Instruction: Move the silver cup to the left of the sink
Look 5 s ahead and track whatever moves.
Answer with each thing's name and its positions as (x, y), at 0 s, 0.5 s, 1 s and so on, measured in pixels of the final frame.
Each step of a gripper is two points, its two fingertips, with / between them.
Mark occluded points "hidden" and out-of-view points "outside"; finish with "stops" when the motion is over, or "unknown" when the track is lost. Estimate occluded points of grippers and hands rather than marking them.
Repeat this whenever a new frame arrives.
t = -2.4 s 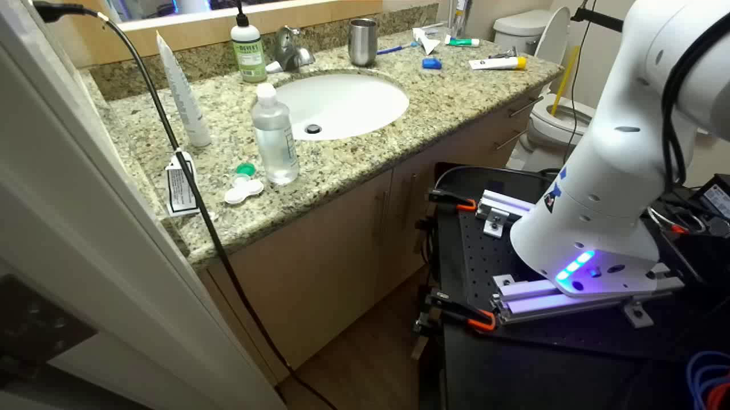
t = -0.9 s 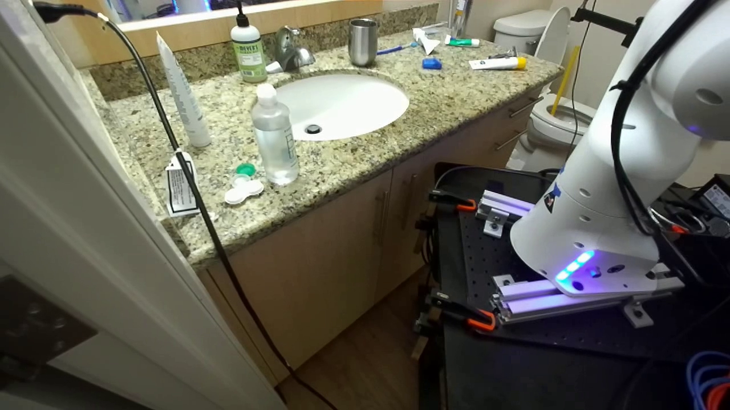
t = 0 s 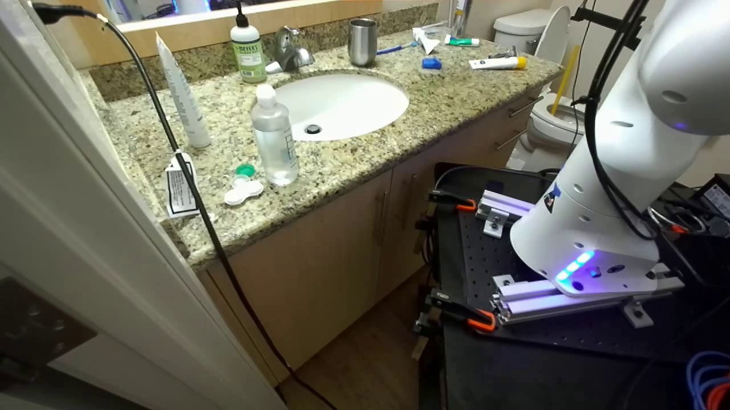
robot gripper: outside outside outside (340, 11)/(375, 6) (334, 16)/(371, 11) (326, 23)/(360, 20) (327, 9)/(361, 9) (328, 3)/(362, 7) (336, 5)/(368, 8) (336, 28)/(367, 26) (340, 37)/(364, 32)

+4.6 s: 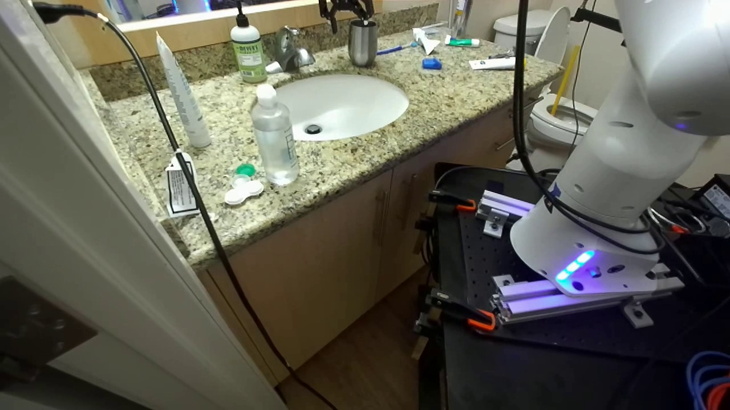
silver cup: (363, 42) (363, 42) (365, 43) hidden hidden hidden hidden hidden hidden (211, 9) hidden

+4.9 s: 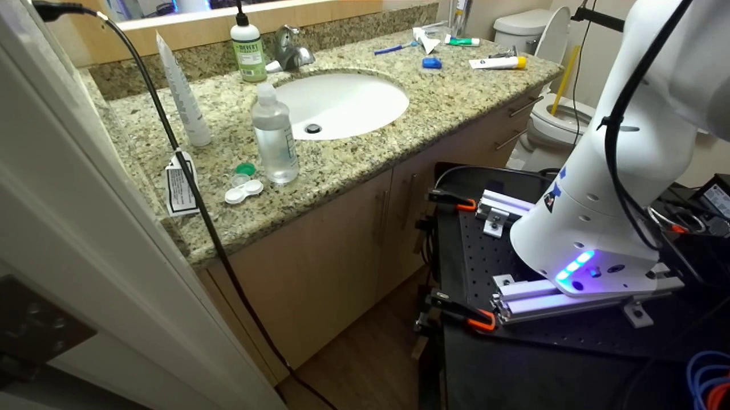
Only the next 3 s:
silver cup: hidden (211, 5) (200, 21) (200, 37) (202, 59) (205, 73) (208, 75)
robot gripper: outside outside outside (177, 34)/(183, 32) (181, 55)/(187, 53) (184, 69)/(193, 65) (184, 72)/(197, 67)

